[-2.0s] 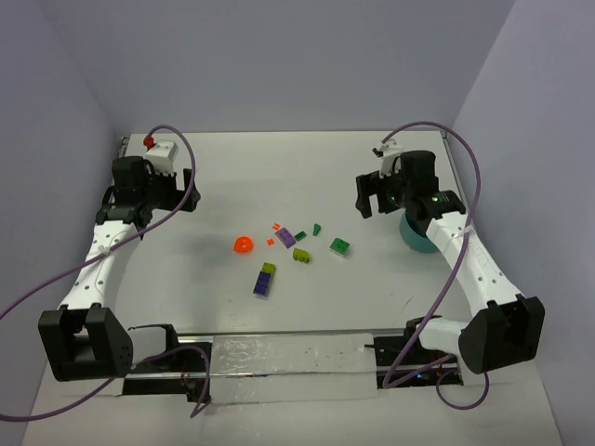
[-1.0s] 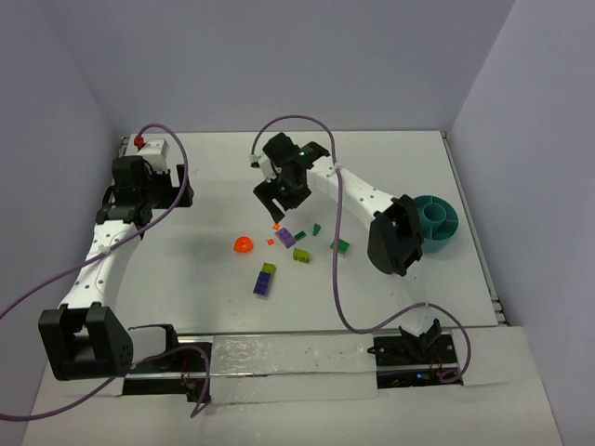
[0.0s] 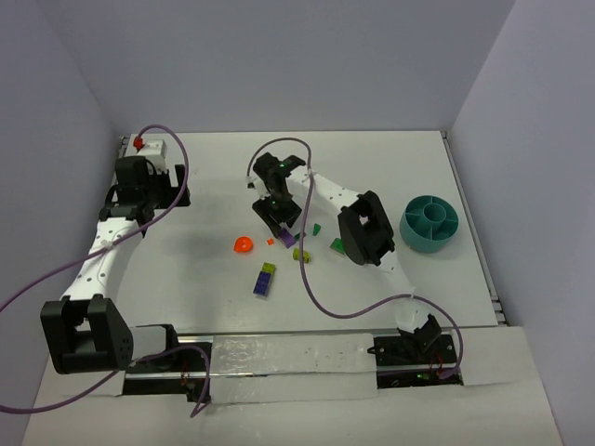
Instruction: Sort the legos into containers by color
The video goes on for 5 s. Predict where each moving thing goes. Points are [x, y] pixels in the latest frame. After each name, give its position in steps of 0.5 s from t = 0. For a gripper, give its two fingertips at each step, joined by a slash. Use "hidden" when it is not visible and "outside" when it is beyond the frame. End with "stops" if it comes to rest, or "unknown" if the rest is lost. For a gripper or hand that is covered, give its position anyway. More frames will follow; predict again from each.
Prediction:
purple flat lego brick: [285, 237] [286, 238] [294, 226] [346, 166] hidden hidden hidden hidden hidden hidden hidden
robot's left gripper: [157, 194]/[189, 192] [158, 197]/[189, 195] [157, 191]/[188, 189] [165, 173]/[197, 173] [184, 173]/[214, 175] [184, 173]/[214, 174] [184, 173]/[214, 174] [184, 174]/[215, 175] [184, 173]/[215, 174] [185, 175]/[216, 177] [184, 178]/[213, 179]
robot's right gripper: [276, 238]/[288, 228] [278, 238]/[285, 232] [275, 222]/[283, 216] [356, 161]/[367, 159] [432, 178]/[445, 180] [438, 191]/[450, 194] [437, 191]/[449, 194] [435, 195]/[447, 199] [426, 195]/[452, 201] [382, 176]/[414, 172] [296, 261]/[306, 229]

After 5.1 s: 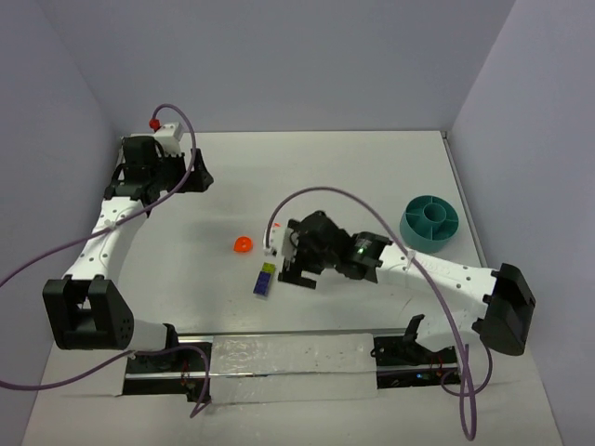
dark blue lego brick: [263, 283] [263, 283] [263, 283] [263, 283] [263, 283] [262, 273] [250, 236] hidden [300, 201] stops
long lime lego brick: [267, 272] [267, 272] [267, 272] [267, 272] [267, 271] [266, 262] [263, 221] [305, 193] [297, 213] stops
robot's left gripper: [184, 179]/[212, 179] [188, 174]/[214, 174] [176, 173]/[204, 172] [165, 172]/[193, 169] [156, 170]/[184, 166] [156, 170]/[184, 166] [163, 170]/[189, 167] [199, 178]/[220, 187] [258, 186]/[274, 202] [274, 194]/[290, 210] [284, 196]/[298, 211]
robot's right gripper: [294, 273]/[301, 240] [286, 284]/[276, 255] [269, 302]/[266, 279] [263, 309]/[258, 289] [257, 301]/[254, 286] [257, 288]/[257, 285] [241, 224]/[243, 220] [299, 180]/[302, 179] [296, 192]/[298, 193] [300, 187]/[302, 188] [297, 186]/[300, 187]

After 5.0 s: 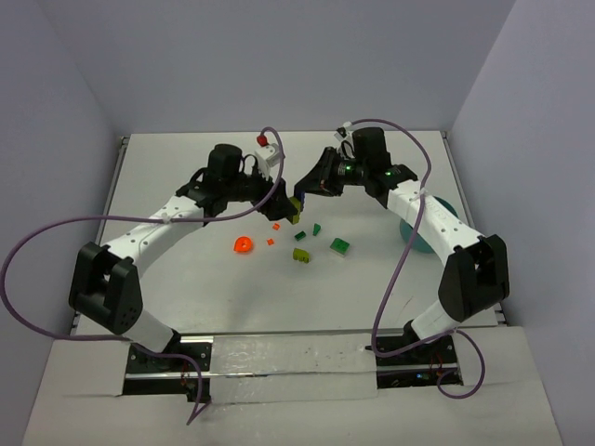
dark blue lego brick: [300, 197] [300, 197] [298, 196] [299, 199] [301, 202] [333, 193] [391, 183] [429, 203] hidden hidden hidden
long lime lego brick: [294, 210] [293, 208] [290, 209] [292, 212] [290, 214] [287, 211] [284, 207] [298, 190] [303, 187] stops
robot's left gripper: [284, 196]/[298, 211] [293, 200]/[298, 206] [291, 201]/[296, 207] [293, 205]/[299, 211] [292, 208]/[297, 214] [291, 209]/[296, 216] [285, 199]/[291, 206] [299, 182]/[304, 188] [305, 179]/[310, 184] stops
robot's right gripper: [297, 186]/[300, 188] [298, 185]/[301, 187] [300, 189]/[311, 193] [298, 194]/[307, 195] [299, 198]/[303, 198] [313, 199]/[317, 198] [392, 177]/[396, 177] [432, 205]/[437, 205] [440, 199]/[444, 199] [436, 201]/[441, 201] [427, 207]/[448, 206]

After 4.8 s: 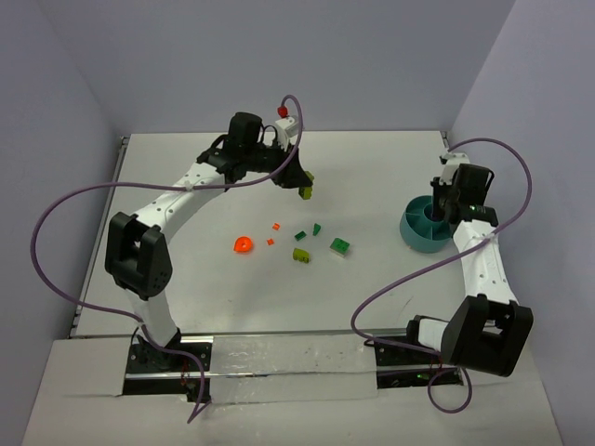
long lime lego brick: [306, 185] [308, 185] [307, 182] [309, 176] [309, 172] [306, 170] [301, 171] [299, 172] [299, 170] [298, 167] [422, 178]
robot's left gripper: [307, 178]/[312, 183] [308, 177]/[313, 182] [305, 176]/[309, 176] [307, 170]/[310, 166] [308, 168]/[310, 163] [304, 168]/[304, 162] [299, 173]/[297, 164] [298, 171]/[295, 161] [297, 169]/[293, 159] [293, 178]/[285, 152] [260, 142]/[277, 135]
robot's right gripper: [435, 206]/[439, 206] [420, 199]/[450, 198] [352, 183]/[375, 177] [313, 185]/[335, 178] [307, 186]/[327, 179] [306, 177]/[323, 171] [298, 173]/[314, 164] [295, 172]/[311, 163] [295, 172]/[305, 166] [301, 170]/[308, 166] [429, 177]/[438, 176]

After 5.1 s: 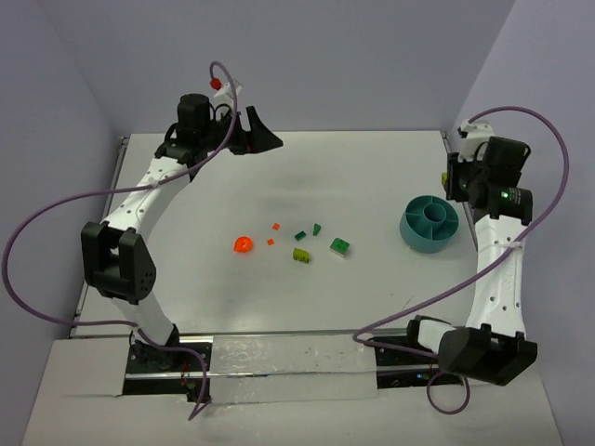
long lime lego brick: [447, 180] [453, 193] [460, 206] [456, 211] [448, 209] hidden [444, 207] [444, 207] [444, 207] hidden [444, 207]
small lime lego brick: [301, 255] [301, 255] [301, 255] [301, 255] [301, 255] [301, 255] [301, 255] [301, 255] [301, 255] [338, 200] [449, 201]
robot's left gripper: [263, 144]/[282, 142] [267, 158]/[285, 164] [271, 157]/[287, 164] [272, 160]/[289, 166] [272, 160]/[288, 167] [251, 168]/[268, 170] [227, 157]/[245, 157] [227, 157]/[245, 157] [227, 158]/[245, 157] [229, 150]/[247, 151] [242, 149]/[260, 152]
robot's right gripper: [446, 185]/[456, 184] [461, 199]/[469, 197] [459, 206]/[466, 204] [455, 211]/[461, 210] [444, 208]/[463, 203] [357, 199]/[371, 185] [293, 254]/[301, 240] [290, 260]/[299, 246] [299, 258]/[302, 253] [352, 180]/[357, 177] [456, 196]/[463, 195]

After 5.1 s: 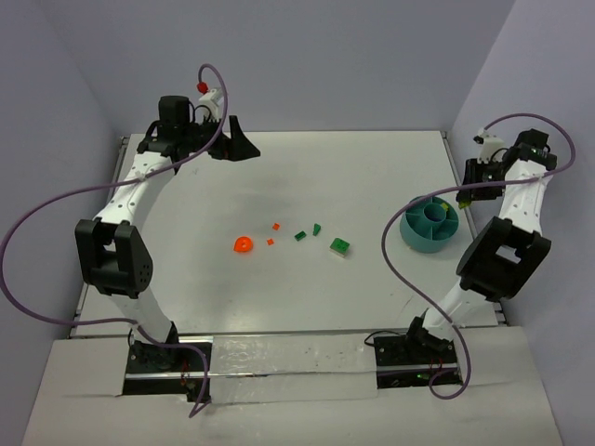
small lime lego brick: [464, 202] [462, 207] [455, 211] [449, 216] [450, 216] hidden hidden [450, 216] hidden hidden hidden
green and white lego block: [339, 247] [339, 247] [339, 247] [339, 247] [339, 247] [339, 247] [339, 247] [339, 247] [331, 237] [314, 199] [311, 203]
robot's left gripper: [242, 150]/[260, 152] [243, 152]/[260, 154] [243, 152]/[260, 153] [243, 152]/[260, 153] [242, 151]/[260, 153] [240, 153]/[259, 156] [239, 154]/[258, 157] [239, 155]/[258, 157] [243, 167]/[259, 169] [286, 200]/[290, 207] [300, 194]/[301, 200]
robot's right gripper: [457, 199]/[464, 198] [457, 204]/[463, 204] [449, 205]/[455, 205] [442, 205]/[457, 204] [427, 188]/[445, 184] [337, 223]/[349, 210] [329, 249]/[340, 235] [335, 251]/[343, 240] [327, 237]/[332, 231] [313, 197]/[317, 195] [310, 201]/[313, 200]

